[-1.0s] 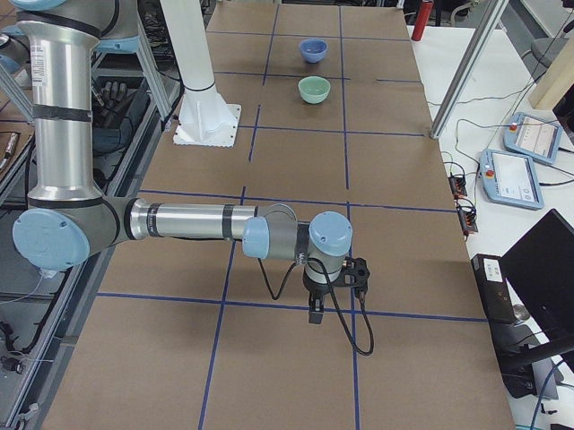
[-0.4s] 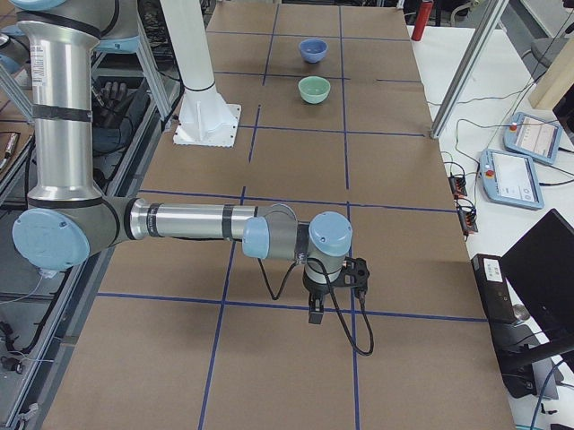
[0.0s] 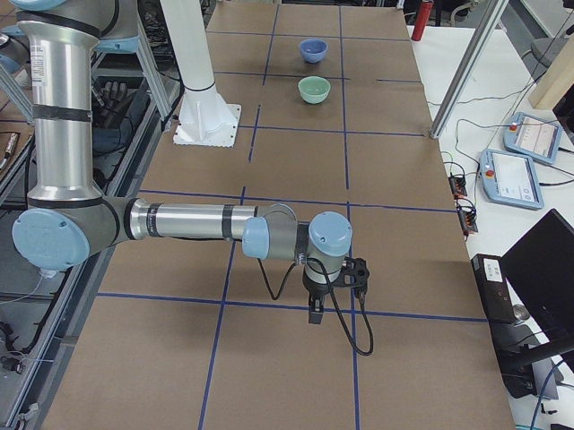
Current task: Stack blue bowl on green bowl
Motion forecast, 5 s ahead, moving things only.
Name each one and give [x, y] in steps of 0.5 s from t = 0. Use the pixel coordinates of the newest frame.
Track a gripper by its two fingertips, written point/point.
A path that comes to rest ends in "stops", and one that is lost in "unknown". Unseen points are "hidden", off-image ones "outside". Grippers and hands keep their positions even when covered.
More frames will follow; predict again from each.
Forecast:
blue bowl: [313, 50] [313, 50] [313, 50] [313, 50] [313, 50] [316, 48] [320, 45] [320, 52] [317, 67] [317, 79] [316, 86]
left gripper: outside outside outside [315, 41]/[315, 37] [313, 43]/[313, 40] [315, 40]/[315, 37] [317, 36]/[317, 34] [315, 42]/[315, 40] [311, 57]/[311, 55] [312, 68]/[312, 67] [312, 75]/[312, 73]

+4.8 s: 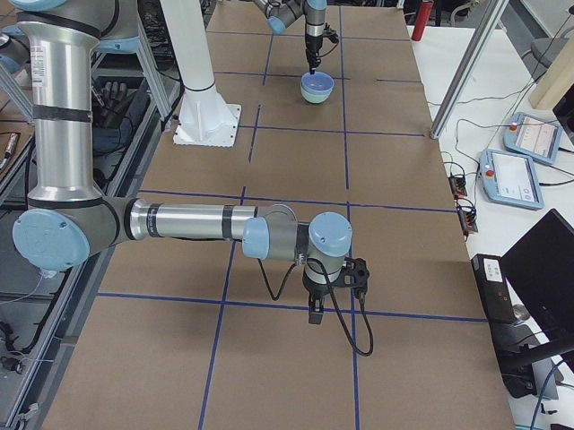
left gripper: [312, 74]/[312, 73] [313, 76]/[313, 74] [313, 78]/[313, 75] [315, 61]/[315, 58] [318, 40]/[318, 37] [320, 28]/[320, 24] outside outside outside outside outside

